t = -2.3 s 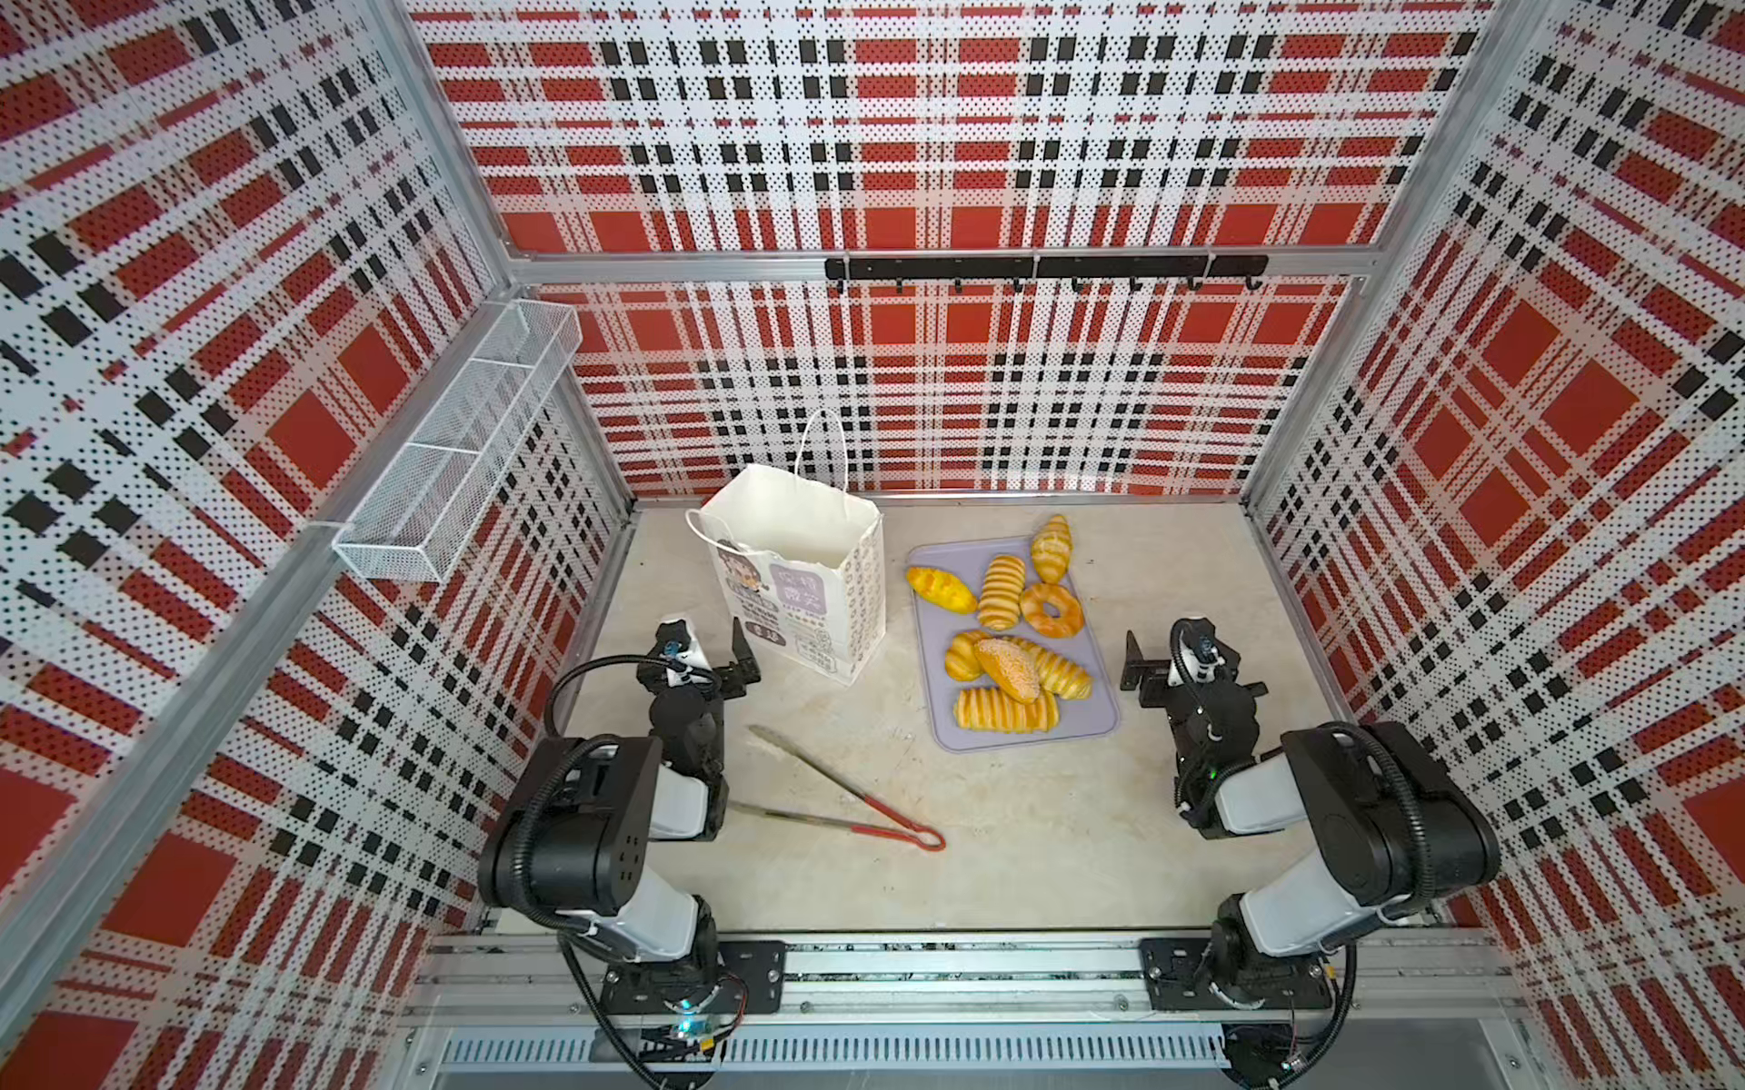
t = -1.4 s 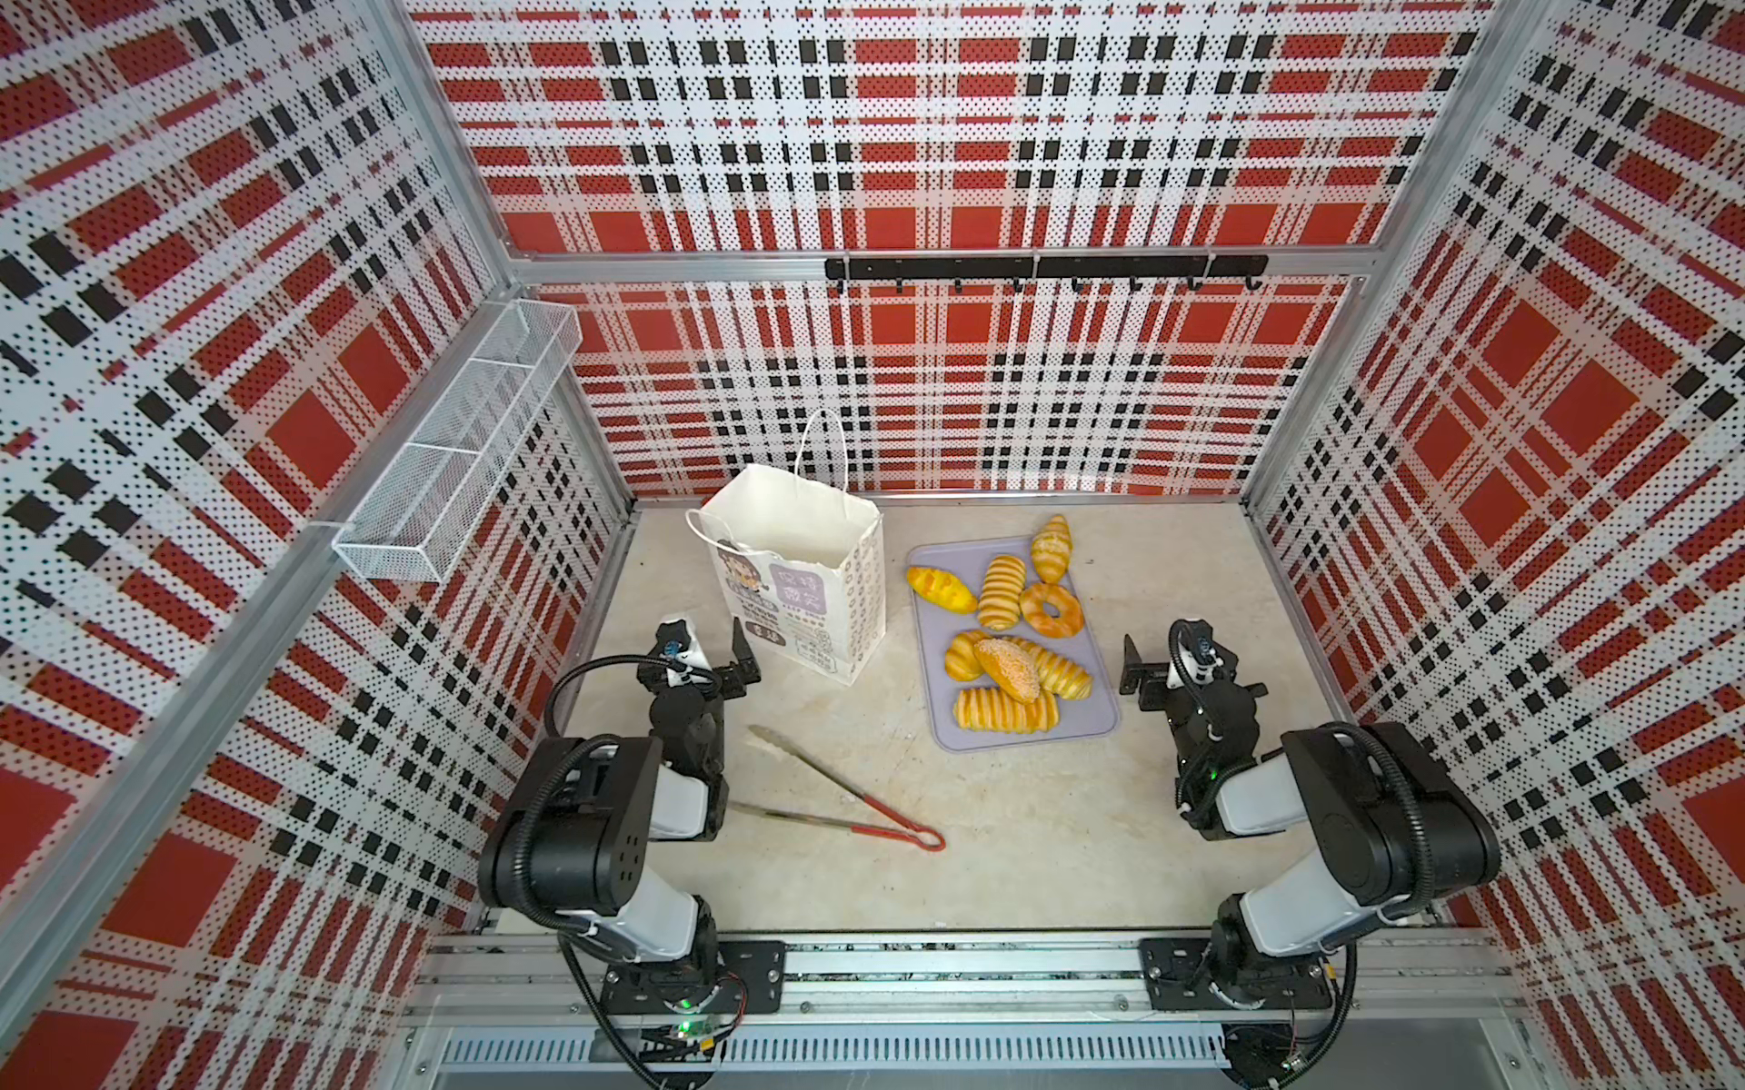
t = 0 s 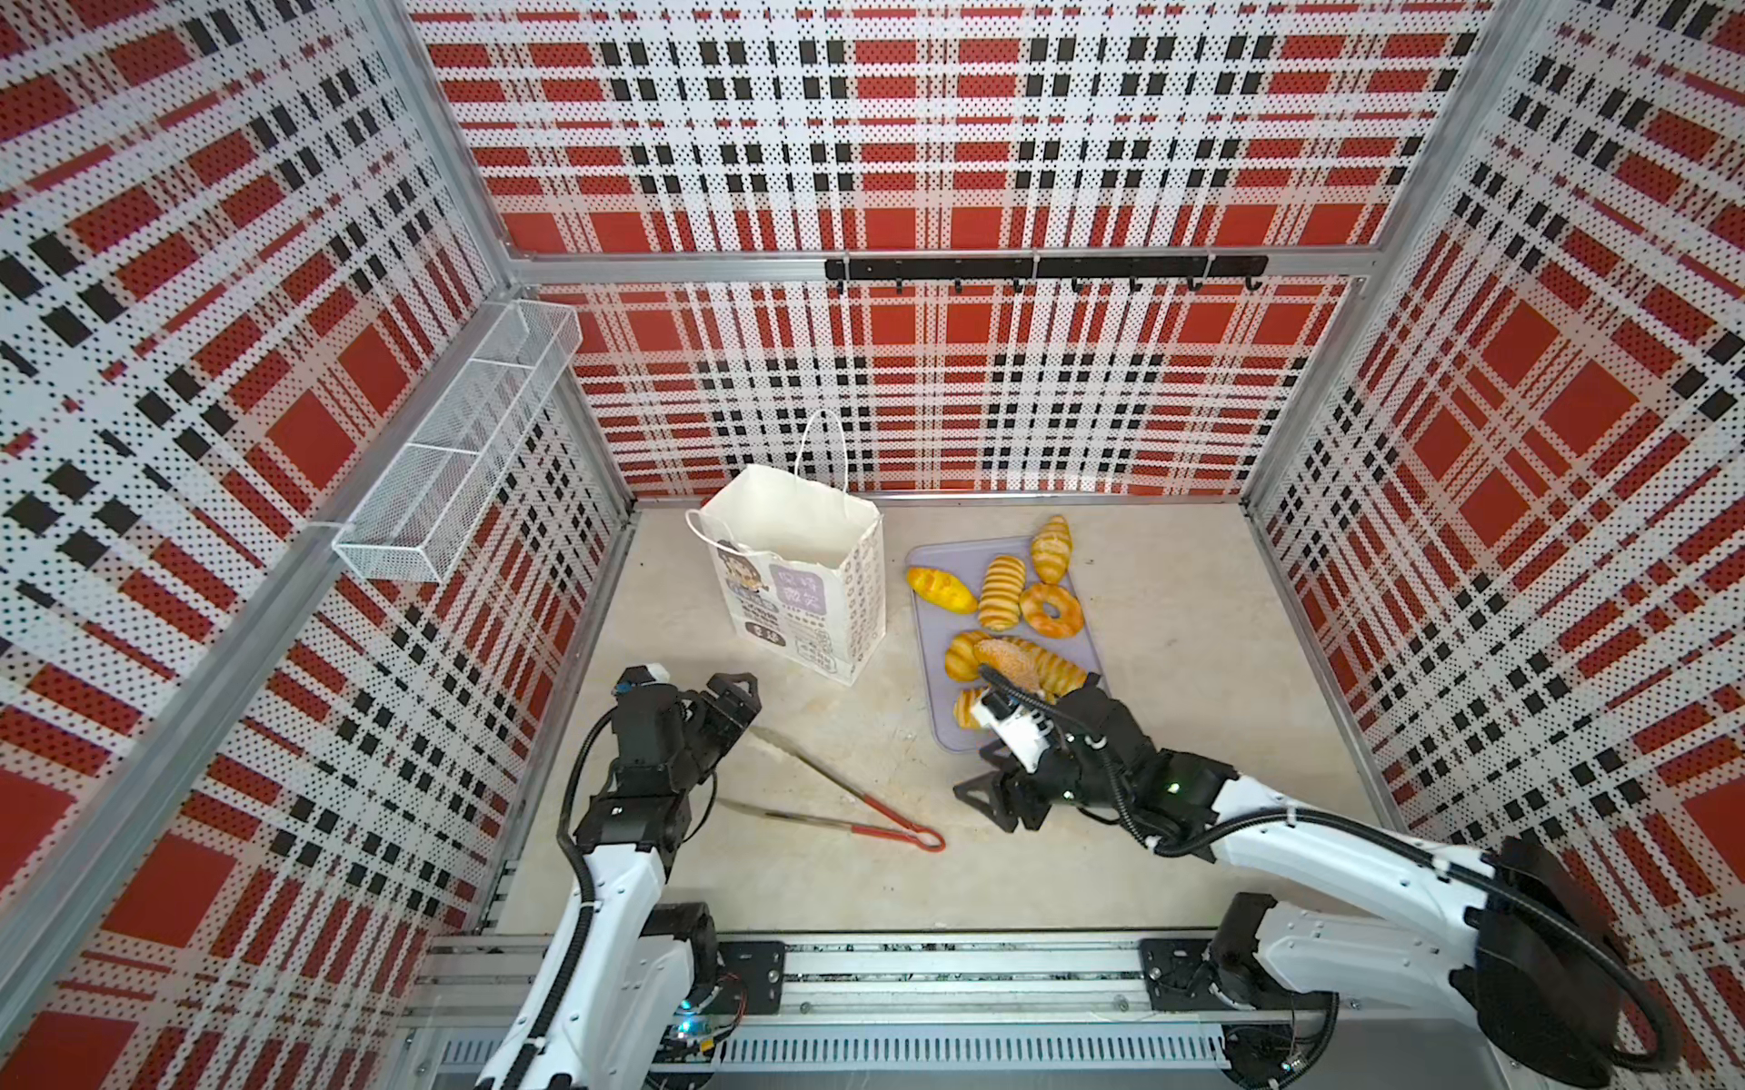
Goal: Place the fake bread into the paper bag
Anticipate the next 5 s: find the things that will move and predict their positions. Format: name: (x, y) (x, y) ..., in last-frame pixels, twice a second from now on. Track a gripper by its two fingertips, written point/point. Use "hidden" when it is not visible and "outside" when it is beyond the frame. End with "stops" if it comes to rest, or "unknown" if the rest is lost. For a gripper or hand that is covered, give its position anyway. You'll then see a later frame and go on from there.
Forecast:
red-handled metal tongs: (837, 801) (837, 801) (837, 801) (858, 787) (909, 752) (961, 717) (1006, 640) (1032, 563) (1024, 544) (1009, 537) (1002, 536)
robot's left gripper: (721, 721)/(753, 678) (766, 740)/(802, 701) (766, 745)/(804, 706) (769, 753)/(809, 715) (764, 725)/(806, 688) (751, 658)/(796, 624) (808, 654)/(838, 627) (953, 629)/(981, 620) (1003, 587)/(1024, 577) (996, 568)/(1019, 557) (973, 576)/(1004, 560)
robot's right gripper: (956, 793)/(981, 757) (906, 816)/(925, 796) (888, 818)/(906, 802) (883, 825)/(896, 811) (895, 815)/(898, 811) (954, 792)/(957, 789) (1082, 691)/(1087, 691) (1055, 623)/(1059, 623) (1041, 614)/(1045, 615) (1026, 602)/(1031, 602) (1028, 602)/(1033, 602)

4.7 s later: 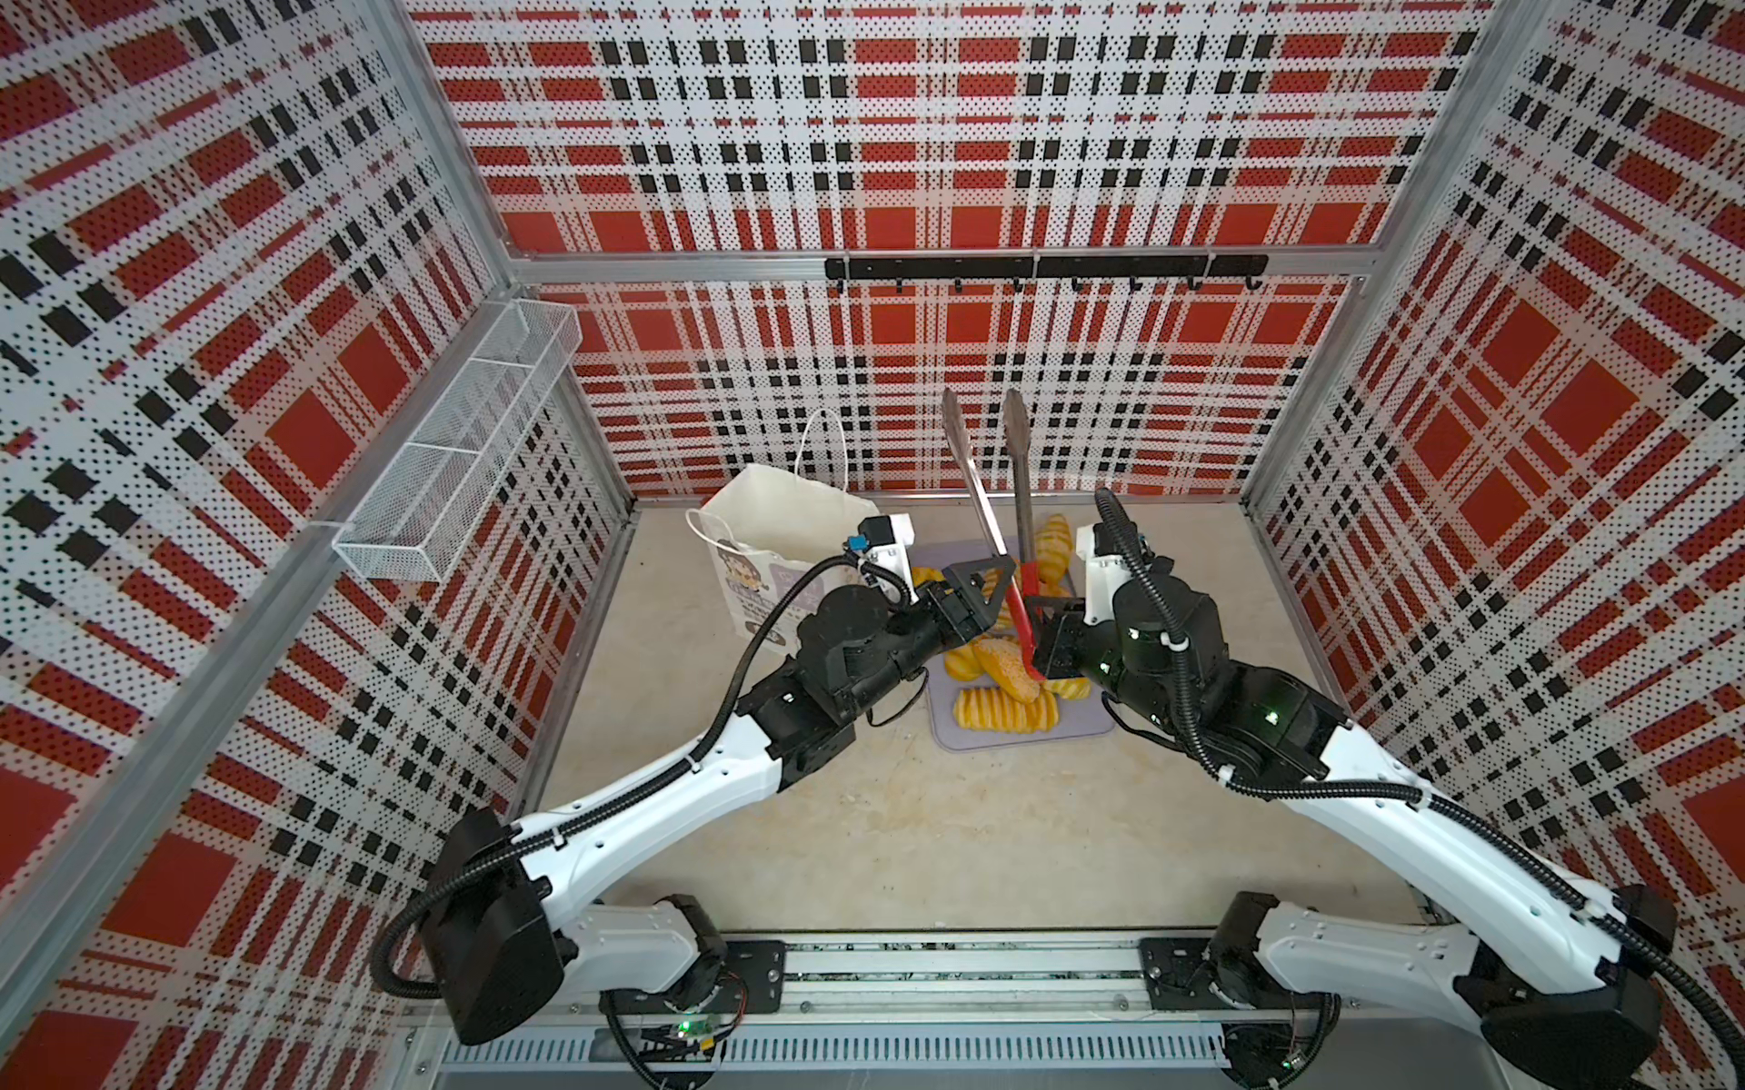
robot's right gripper: (1027, 601)/(1032, 602) (1026, 604)/(1031, 604) (1019, 610)/(1024, 610) (1017, 616)/(1021, 616) (1015, 618)/(1029, 616) (1038, 616)/(1086, 603) (990, 640)/(1035, 622) (1011, 638)/(1059, 621) (1019, 640)/(1065, 626) (1001, 645)/(1039, 632) (998, 625)/(1028, 614)

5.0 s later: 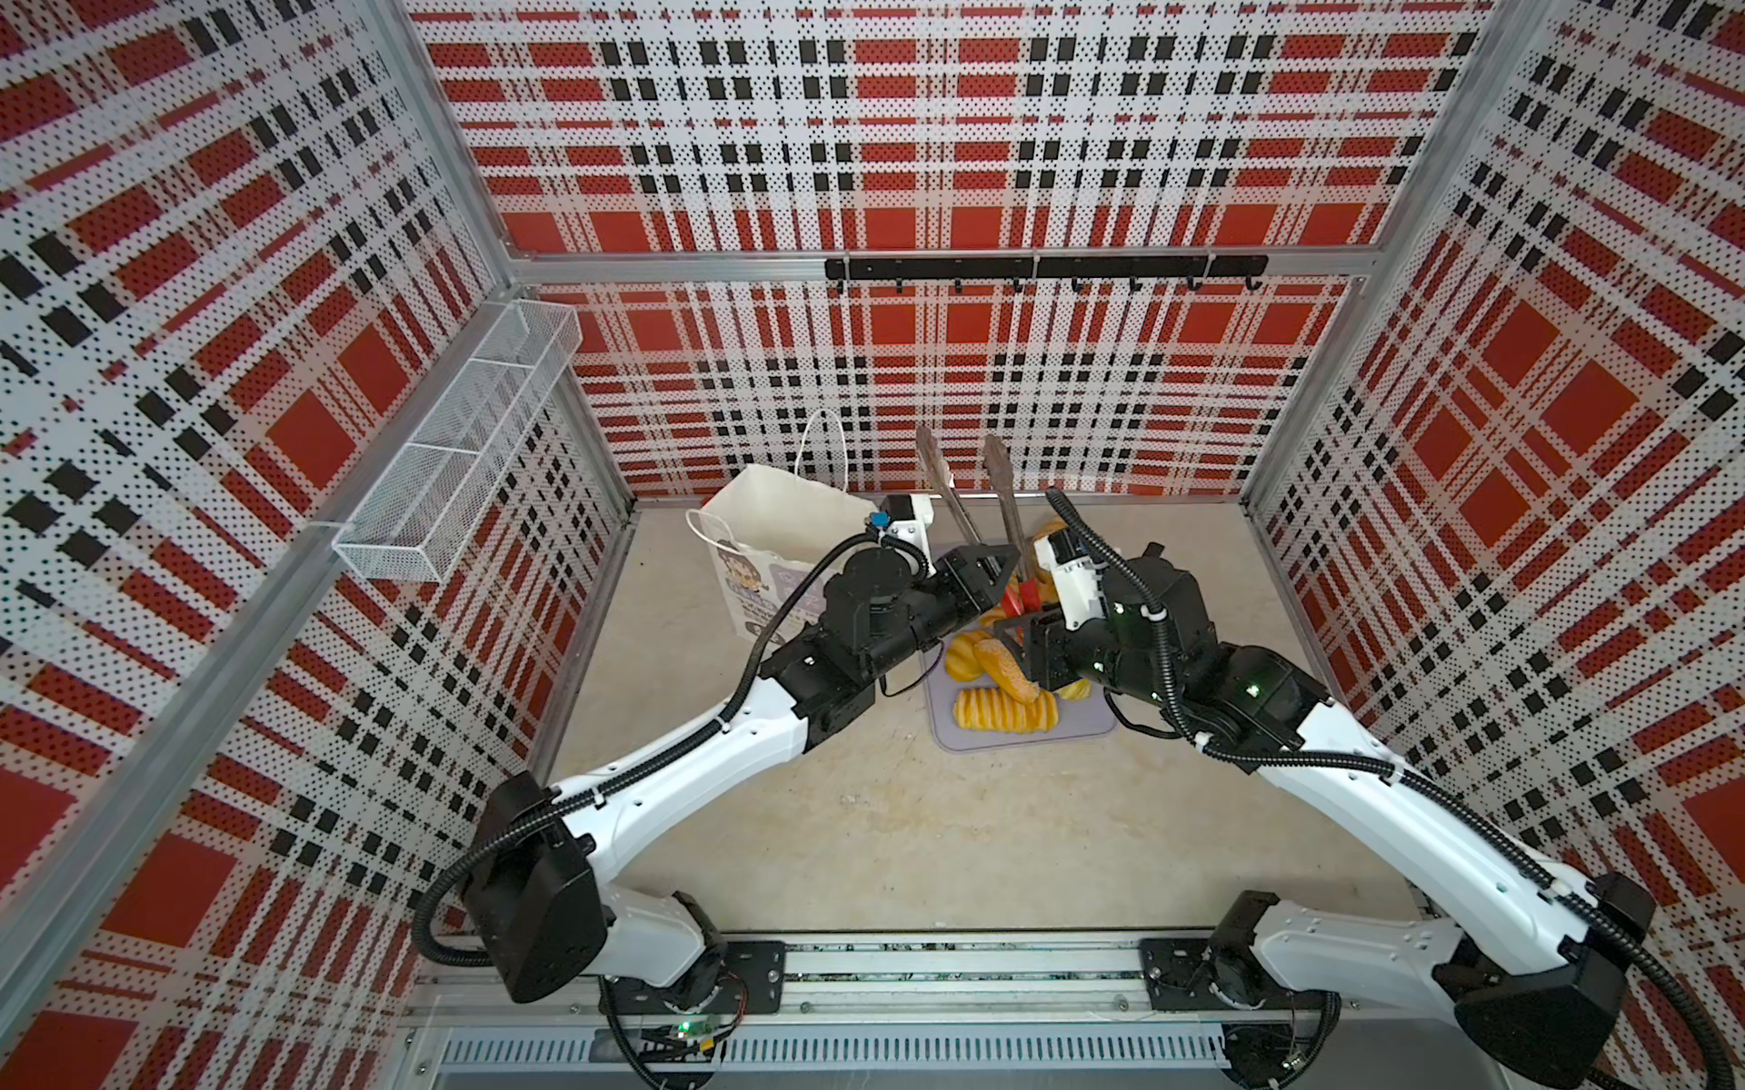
red-handled metal tongs: (998, 559) (999, 556) (1000, 554) (1025, 561) (1056, 571) (1069, 576) stops
robot's left gripper: (1006, 559)/(1016, 551) (1006, 562)/(1017, 554) (1002, 567)/(1023, 551) (916, 534)/(942, 515) (726, 522)/(755, 492) (714, 545)/(740, 516) (698, 533)/(727, 501) (658, 553)/(688, 517) (686, 553)/(708, 521) (696, 544)/(713, 520) (715, 528)/(716, 526)
robot's right gripper: (998, 625)/(1028, 614) (998, 616)/(1020, 608) (1007, 614)/(1021, 610) (1044, 611)/(1057, 610) (1063, 620)/(1081, 619) stops

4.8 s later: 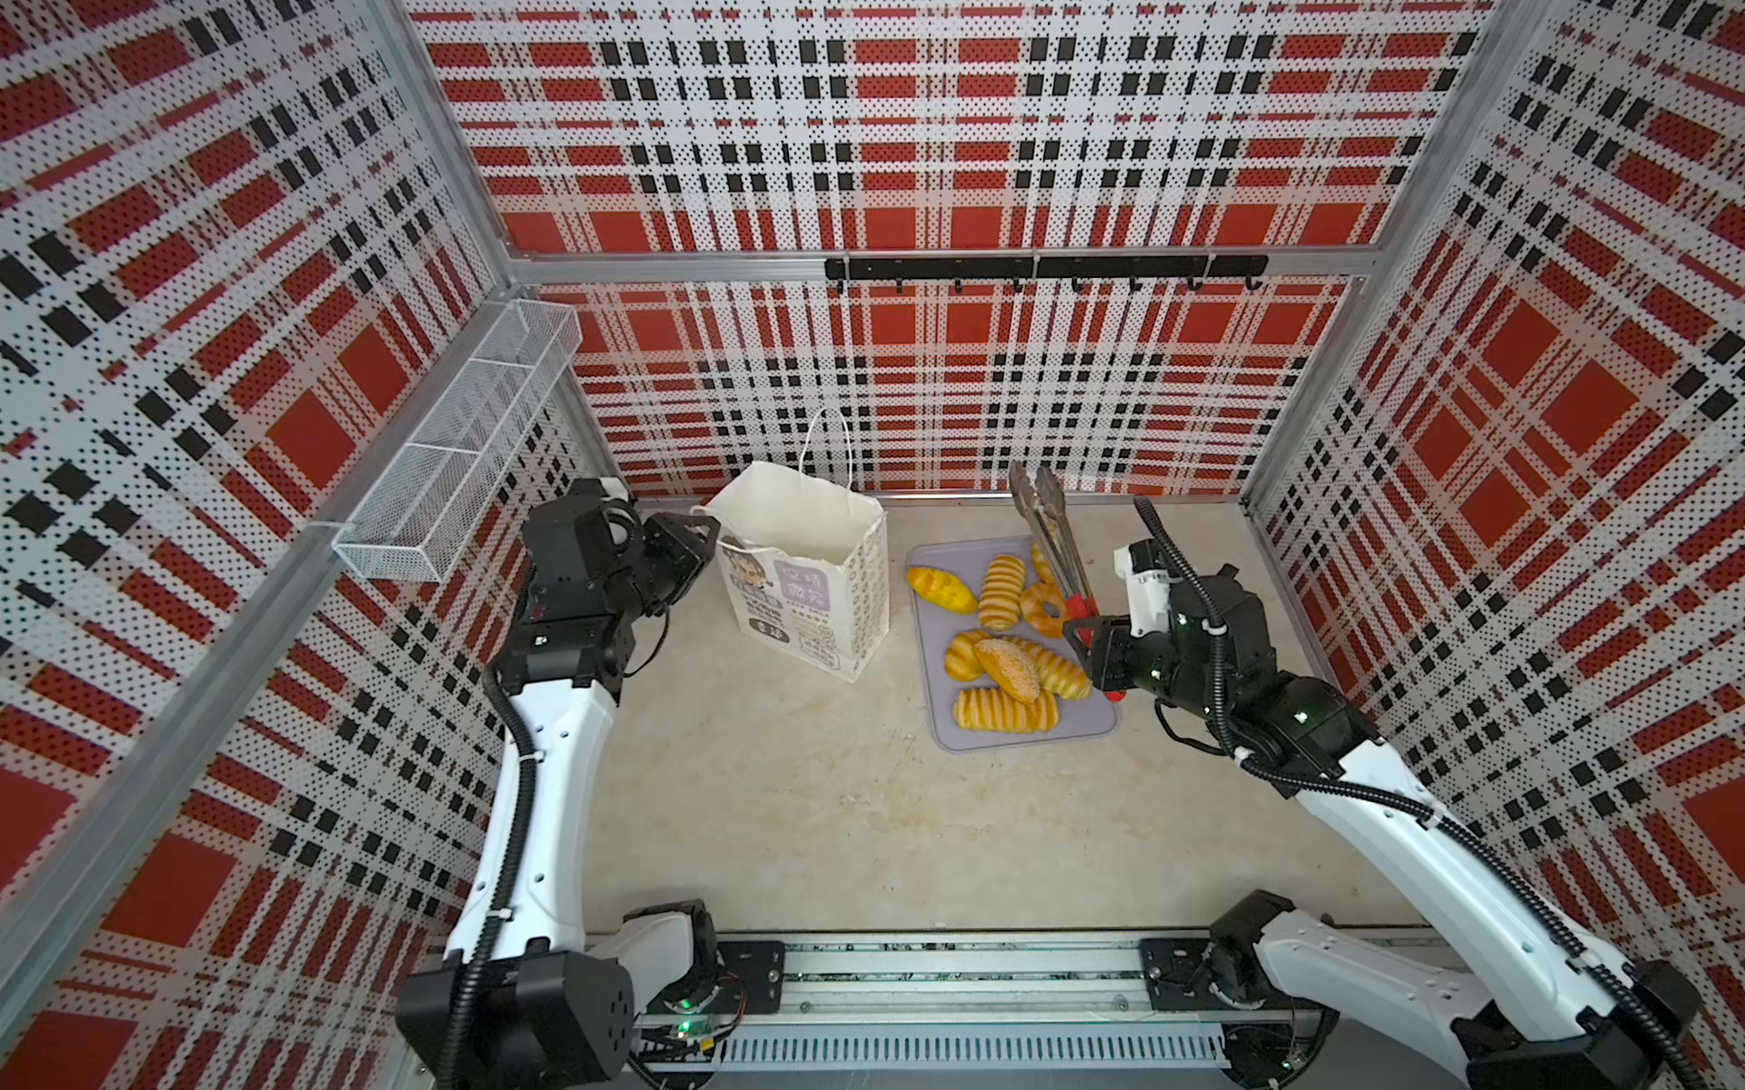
red-handled metal tongs: (1072, 578) (1076, 576) (1080, 575) (1088, 576) (1107, 576) (1121, 572) (1109, 569) (1105, 564) (1110, 568) (1100, 617) (1090, 664)
white printed paper bag: (802, 564) (784, 571) (803, 588) (837, 600) (855, 598) (834, 599) (778, 591) (756, 609) (779, 657) (773, 673) (771, 686)
robot's left gripper: (705, 538)/(717, 522) (715, 503)/(717, 501) (758, 492)/(761, 490) (798, 493)/(801, 492) (824, 509)/(826, 508) (807, 508)/(810, 507) (741, 474)/(744, 473) (759, 506)/(762, 505) (805, 546)/(808, 546) (807, 570)/(810, 570) (808, 563)/(811, 563)
robot's right gripper: (1067, 626)/(1086, 625) (1069, 625)/(1088, 624) (1070, 627)/(1089, 626) (1079, 623)/(1097, 622) (1096, 628)/(1116, 628) (1113, 624)/(1134, 625) (1108, 614)/(1130, 615) (1097, 606)/(1118, 606) (1108, 609)/(1129, 610) (1099, 637)/(1119, 637) (1092, 708)/(1111, 707)

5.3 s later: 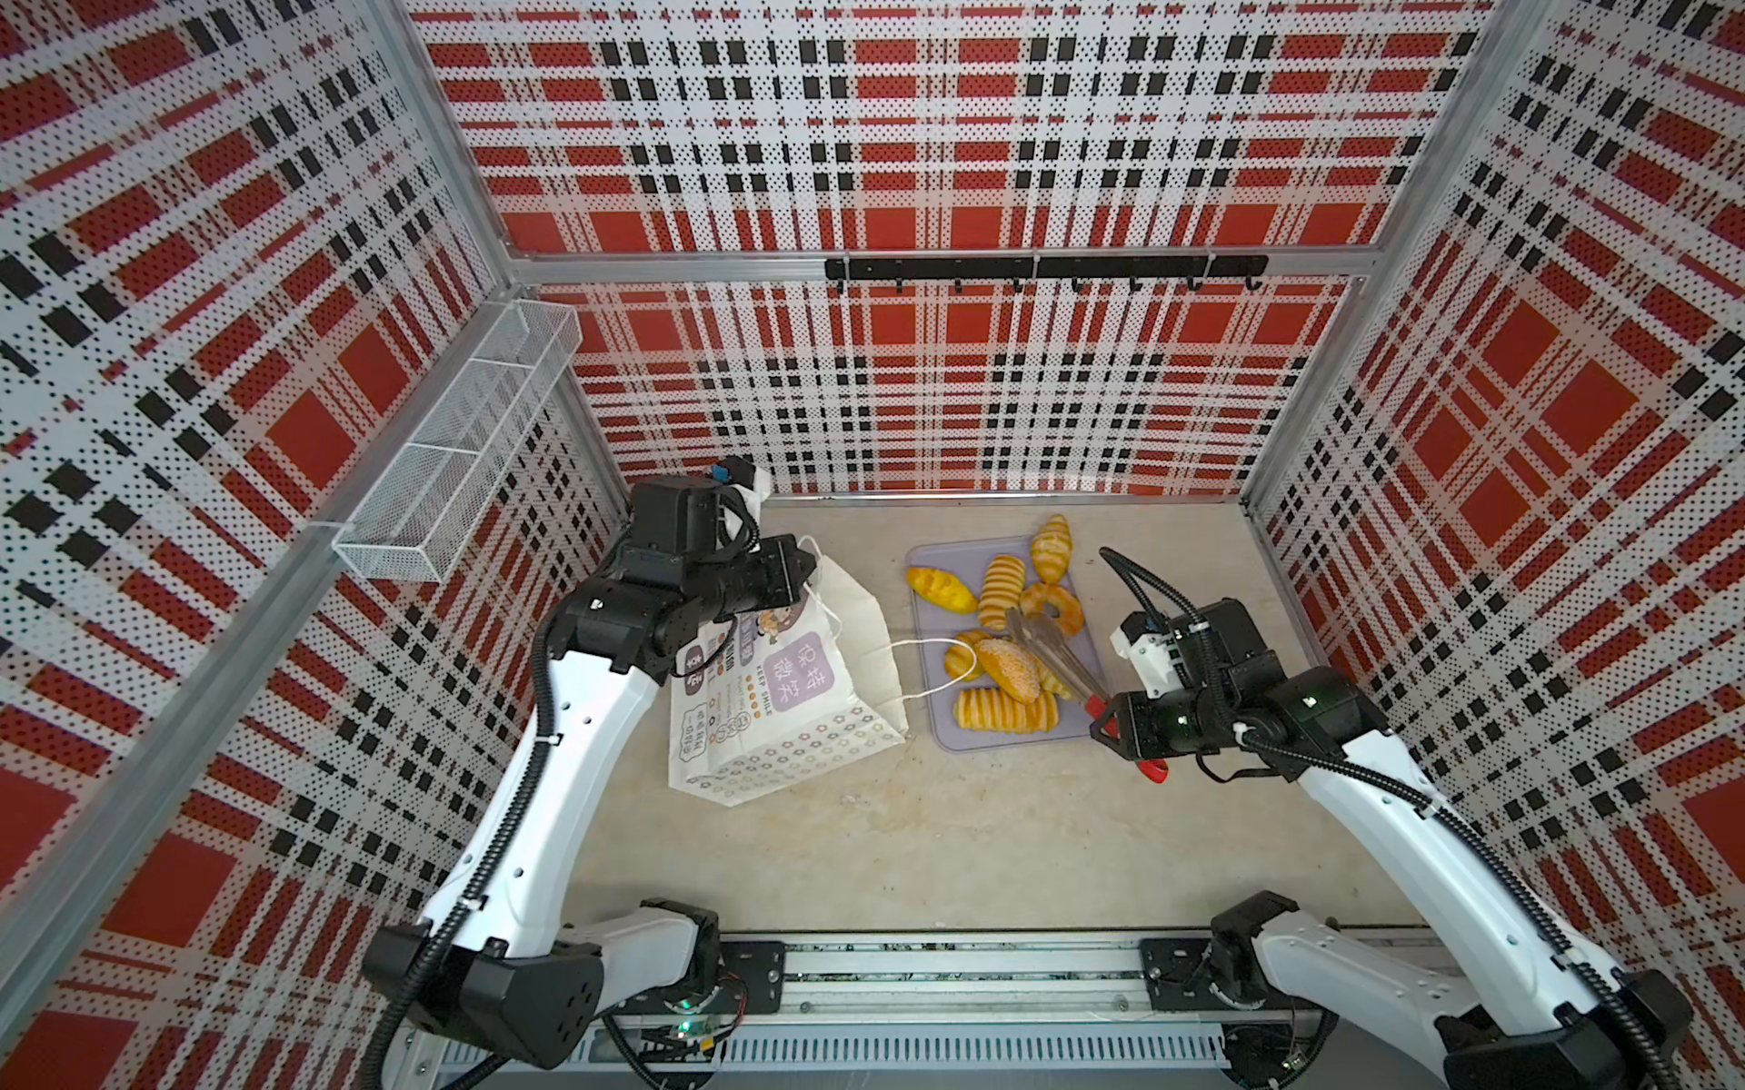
red-handled metal tongs: (1088, 687) (1088, 703) (1090, 703) (1087, 706) (1082, 711) (1080, 711) (1072, 686) (1064, 661) (1046, 663) (1022, 682) (990, 695)
white printed paper bag: (782, 681) (796, 679) (798, 678) (807, 673) (807, 673) (807, 673) (808, 673) (809, 673) (812, 671) stops
golden oval fake bread: (1009, 668) (1009, 668) (1009, 668) (1009, 668) (1009, 670) (1009, 670) (990, 634) (970, 598) (945, 598) (915, 622) (886, 643)
robot's right gripper: (1093, 730)/(1112, 729) (1098, 743)/(1119, 740) (1099, 741)/(1120, 737) (1096, 740)/(1118, 734) (1089, 746)/(1111, 740) (1087, 748)/(1105, 743) (1110, 709)/(1124, 707) (1088, 668)/(1099, 664) (1073, 714)/(1082, 709) (1051, 731)/(1059, 726) (1010, 740)/(1018, 735)

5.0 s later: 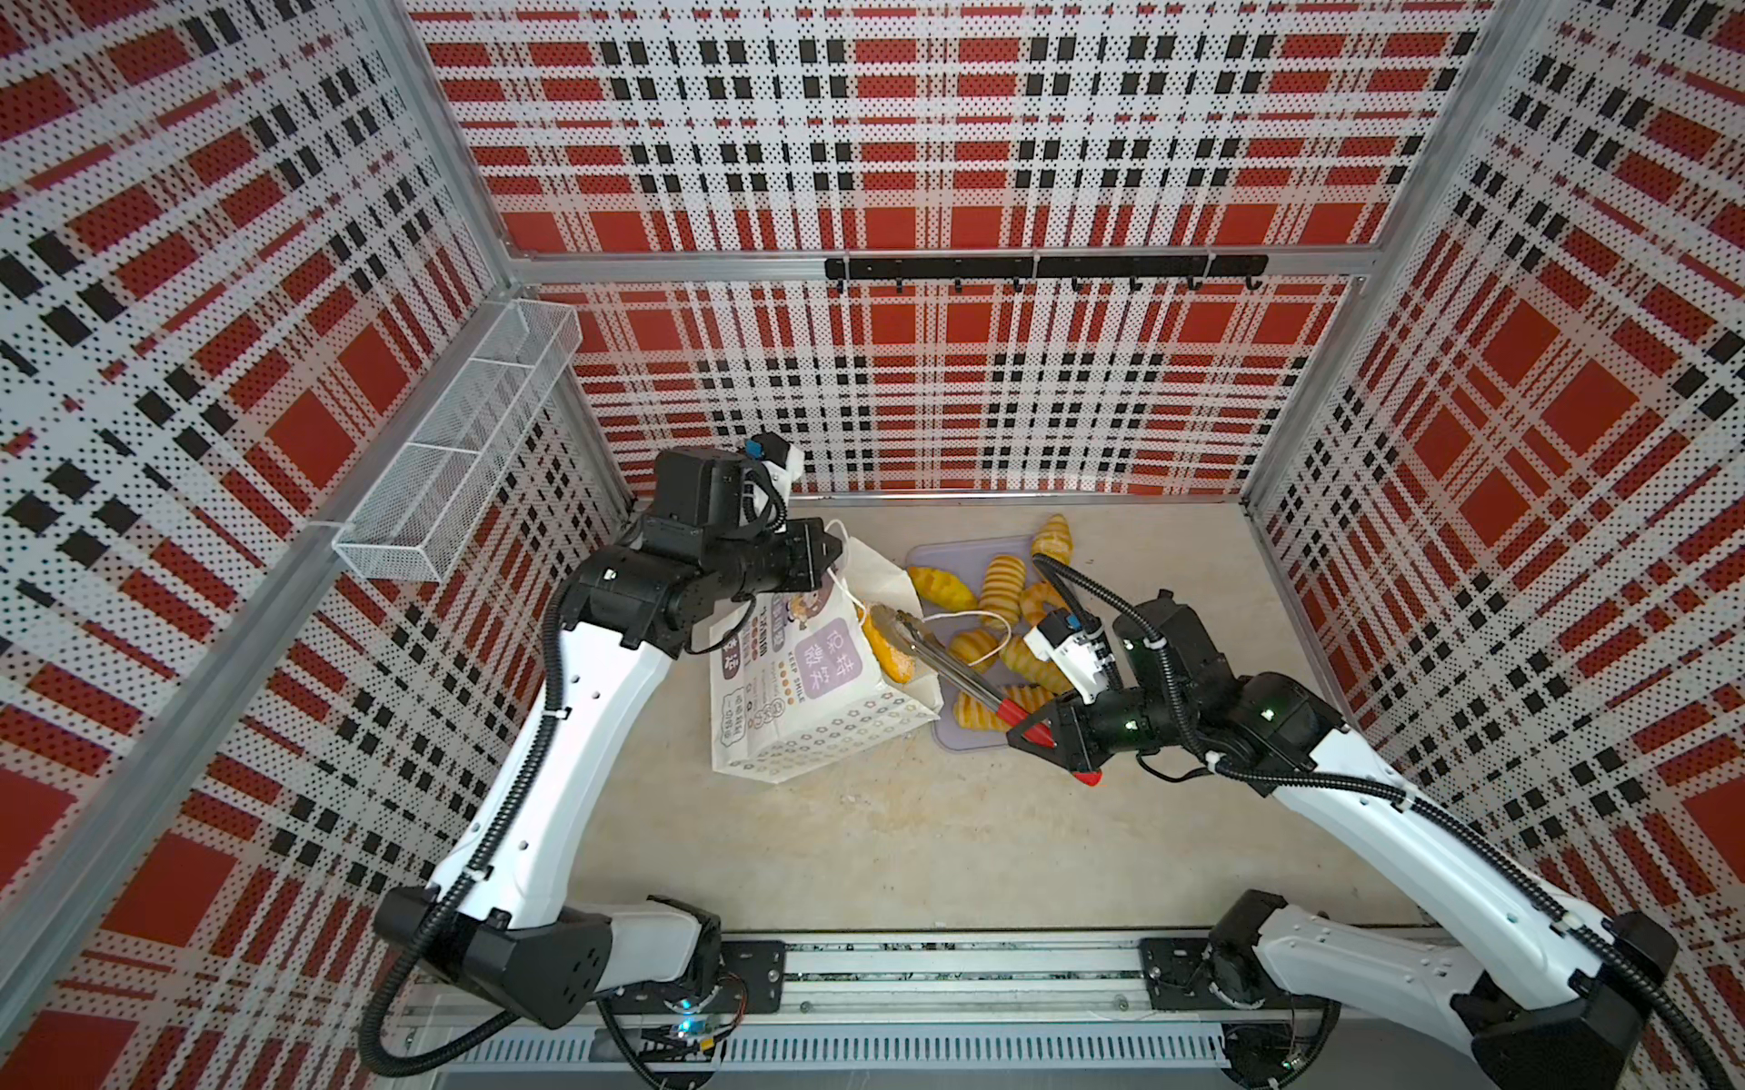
red-handled metal tongs: (990, 695) (964, 693) (946, 693) (943, 689) (950, 688) (957, 687) (965, 685) (969, 673) (1005, 642) (1063, 612) (1101, 602)
white printed paper bag: (821, 662) (822, 662) (825, 662) (827, 662) (829, 662) (832, 662) (832, 662) (826, 659) (810, 646) (834, 626) (851, 599)
robot's left gripper: (838, 549)/(841, 548) (841, 549)/(844, 549) (843, 549)/(845, 549) (845, 543)/(848, 543) (845, 542)/(848, 542) (846, 542)/(849, 541) (847, 538)/(850, 538) (842, 534)/(845, 534) (805, 510)/(808, 509) (804, 497)/(806, 496) (806, 487)/(809, 486)
robot's right gripper: (1010, 740)/(1018, 735) (987, 740)/(996, 736) (969, 738)/(981, 733) (966, 731)/(983, 724) (962, 717)/(983, 709) (982, 703)/(998, 697) (993, 702)/(1000, 699) (994, 691)/(1000, 690) (1030, 662)/(1036, 661) (1089, 634)/(1095, 635) (1128, 626)/(1134, 627)

